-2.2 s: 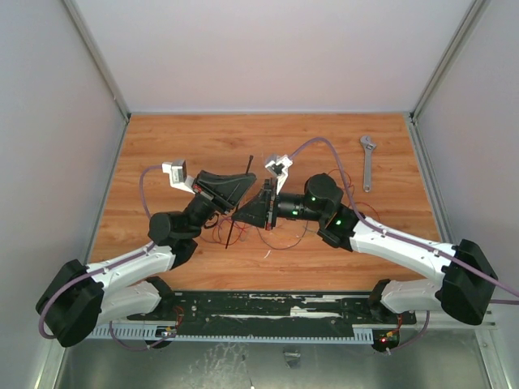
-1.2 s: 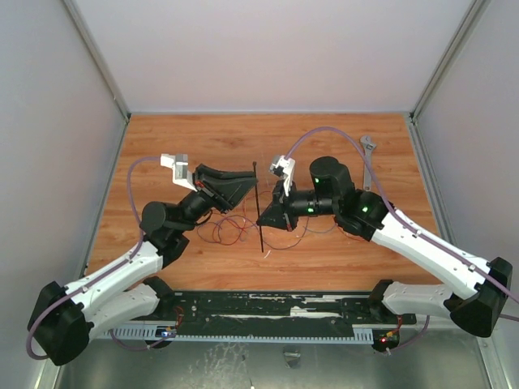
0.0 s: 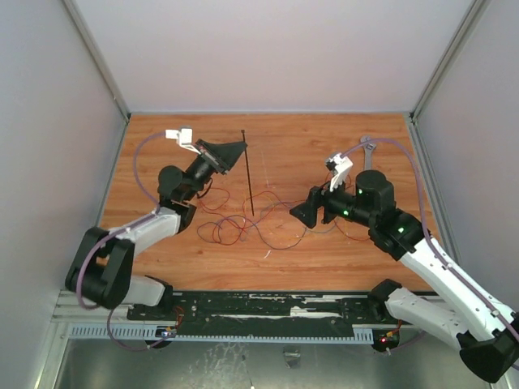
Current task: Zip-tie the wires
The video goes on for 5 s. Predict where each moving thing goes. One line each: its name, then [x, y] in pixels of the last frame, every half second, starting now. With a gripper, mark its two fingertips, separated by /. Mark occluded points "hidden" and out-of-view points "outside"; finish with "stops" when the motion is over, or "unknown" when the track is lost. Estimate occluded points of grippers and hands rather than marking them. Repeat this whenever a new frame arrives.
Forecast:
black zip tie: [248, 172] [269, 155] [281, 149] [278, 172] [277, 182] [276, 186] [275, 188] [274, 189] [273, 193] [272, 197] [272, 198]
left gripper: [245, 143]/[247, 145] [268, 128]/[270, 130] [282, 123]/[283, 126] [279, 146]/[281, 149] [280, 156]/[281, 159] [279, 160]/[281, 163] [279, 162]/[280, 165] [278, 163]/[279, 166] [276, 167]/[277, 170] [274, 171]/[275, 173] [273, 171]/[275, 174]
right gripper: [289, 211]/[311, 228] [294, 216]/[312, 231] [297, 223]/[312, 237] [296, 228]/[310, 240] [291, 249]/[305, 255] [279, 260]/[293, 264] [274, 246]/[287, 251] [272, 230]/[284, 236] [273, 227]/[287, 236] [275, 225]/[290, 235] [269, 246]/[287, 252]

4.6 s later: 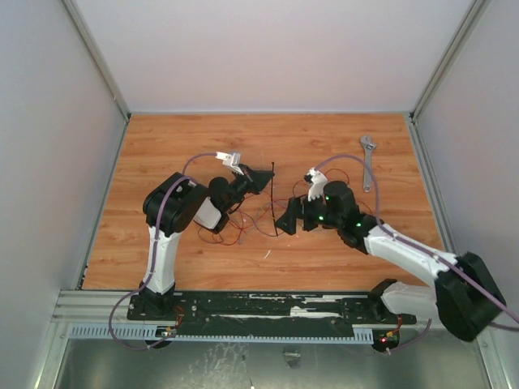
black zip tie: [272, 199] [272, 198] [272, 199] [271, 201] [270, 202] [269, 203] [271, 204] [272, 209] [271, 213] [271, 218] [271, 219]
left gripper: [273, 172]/[275, 174] [273, 171]/[275, 174] [273, 173]/[275, 176] [272, 174]/[274, 177] [271, 175]/[273, 179] [271, 176]/[273, 179] [273, 177]/[275, 181] [274, 182]/[276, 185] [275, 186]/[276, 189] [276, 190]/[277, 193] [277, 191]/[278, 193]
right gripper: [275, 224]/[291, 235] [268, 253]/[285, 258] [256, 257]/[274, 261] [253, 241]/[269, 248] [250, 226]/[265, 235] [251, 224]/[267, 233] [262, 235]/[280, 244] [273, 217]/[288, 234] [276, 214]/[290, 233] [279, 210]/[293, 230] [280, 218]/[295, 222]

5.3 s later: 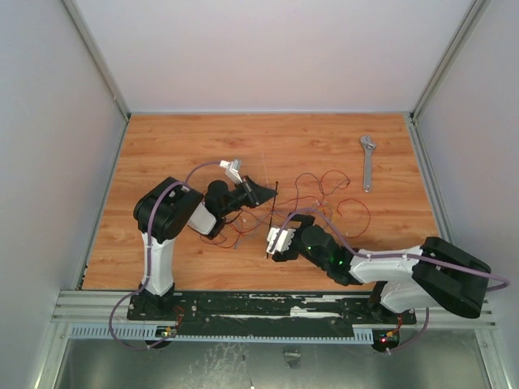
right gripper: [281, 225]/[295, 217] [277, 224]/[289, 213] [274, 221]/[282, 208] [269, 225]/[273, 212] [266, 230]/[270, 217] [263, 243]/[268, 230] [262, 248]/[266, 238] [265, 238]/[268, 236] [269, 236]/[274, 240] [270, 238]/[277, 241] [269, 234]/[275, 223]

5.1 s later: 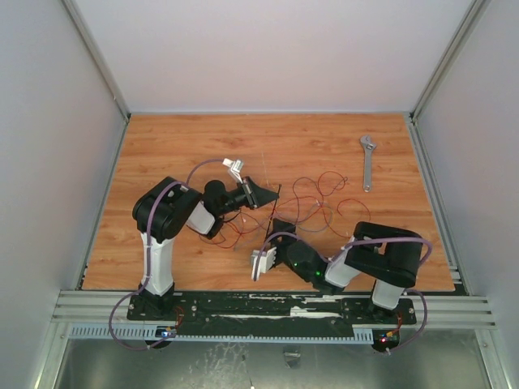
left gripper: [278, 194]/[280, 197] [278, 194]/[279, 197] [278, 194]/[279, 197] [278, 195]/[279, 198] [277, 195]/[279, 198] [279, 195]/[281, 198] [277, 195]/[278, 198] [279, 195]/[280, 198] [276, 198]/[277, 201] [272, 201]/[273, 204] [271, 203]/[272, 206]
right gripper: [268, 233]/[274, 219] [264, 242]/[269, 227] [261, 247]/[264, 236] [262, 241]/[264, 238] [261, 234]/[263, 232] [264, 228]/[266, 226] [269, 227]/[271, 225] [272, 225]/[274, 223] stops

